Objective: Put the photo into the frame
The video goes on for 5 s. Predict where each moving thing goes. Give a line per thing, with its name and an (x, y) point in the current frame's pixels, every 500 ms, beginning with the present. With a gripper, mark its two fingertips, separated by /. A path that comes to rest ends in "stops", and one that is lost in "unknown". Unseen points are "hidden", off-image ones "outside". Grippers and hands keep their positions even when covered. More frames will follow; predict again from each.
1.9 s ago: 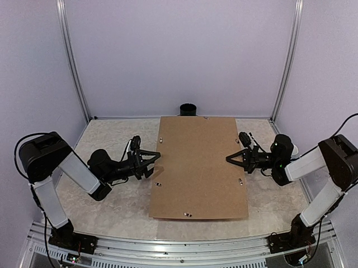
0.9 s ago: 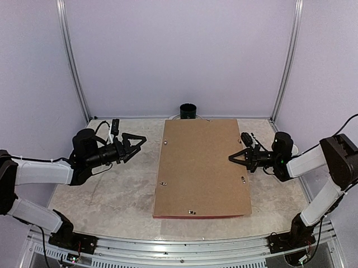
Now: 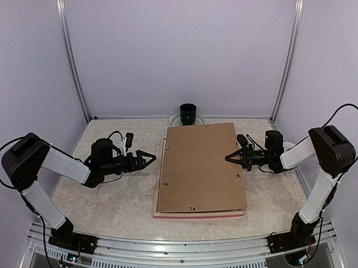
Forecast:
brown backing board: (201, 167) (201, 166) (200, 167) (200, 168) (200, 169) (200, 170) (200, 170) (199, 171) (197, 171) stops
robot's right gripper: (226, 158)/(226, 159) (224, 157)/(224, 157) (223, 158)/(223, 159) (223, 160)/(223, 160) (222, 161)/(222, 161) (221, 160)/(221, 161) (221, 161)/(221, 161) (221, 162)/(221, 162) (218, 162)/(218, 162) (217, 161)/(218, 165) (217, 162)/(220, 169)

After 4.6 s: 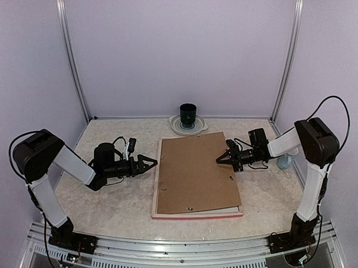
robot's right gripper: (217, 161)/(218, 166) (216, 163)/(220, 170) (213, 163)/(219, 169) (215, 163)/(223, 169) (218, 165)/(227, 170) (219, 165)/(229, 169) (220, 161)/(230, 164) (223, 161)/(234, 163) (231, 169)/(241, 170) (230, 172)/(239, 172) (228, 173)/(238, 173)

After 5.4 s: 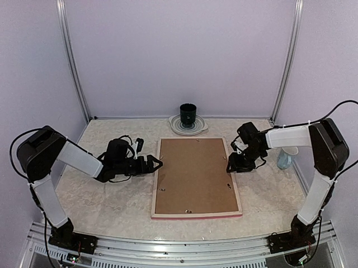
robot's left gripper: (148, 167)/(162, 164) (147, 167)/(164, 169) (151, 166)/(166, 168) (145, 163)/(164, 167) (150, 139)/(169, 141) (150, 147)/(168, 152) (147, 143)/(167, 148) (139, 151)/(160, 153) (141, 159)/(158, 159) (147, 167)/(161, 167) (153, 168)/(162, 167)
robot's right gripper: (227, 171)/(237, 171) (227, 169)/(237, 169) (226, 163)/(237, 162) (220, 150)/(235, 148) (218, 149)/(234, 146) (216, 150)/(232, 146) (215, 147)/(232, 143) (218, 156)/(235, 152) (223, 164)/(236, 163) (222, 163)/(233, 163) (223, 168)/(233, 168)

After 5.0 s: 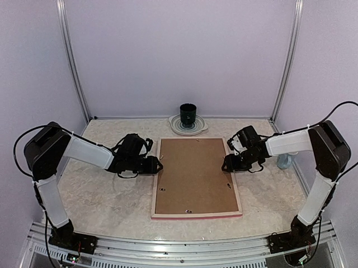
brown backing board: (195, 175) (194, 177) (193, 182) stops
red-edged wooden picture frame: (195, 177) (194, 179) (193, 184) stops
robot's left gripper: (154, 168)/(162, 167) (155, 172)/(161, 171) (153, 180)/(159, 179) (149, 164)/(157, 163) (151, 168)/(159, 168) (151, 167)/(159, 167) stops
robot's right gripper: (223, 168)/(233, 168) (222, 170)/(232, 170) (222, 176)/(232, 175) (222, 177)/(232, 176) (224, 177)/(233, 176) (225, 177)/(233, 176) stops

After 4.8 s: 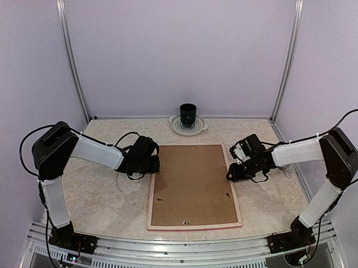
robot's left gripper: (152, 165)/(157, 165) (150, 161)/(159, 160) (150, 165)/(159, 166) (151, 164)/(157, 165) (152, 164)/(157, 165) (152, 164)/(156, 164) (148, 164)/(155, 164) (137, 162)/(149, 161) (146, 169)/(156, 168) (150, 173)/(156, 172) (150, 173)/(154, 172)
robot's right gripper: (227, 177)/(233, 177) (227, 177)/(233, 176) (227, 176)/(233, 176) (227, 176)/(233, 176) (227, 176)/(233, 176) (227, 176)/(233, 176) (227, 176)/(233, 175) (224, 171)/(234, 170) (222, 162)/(234, 161) (223, 162)/(234, 162) (222, 164)/(232, 163)

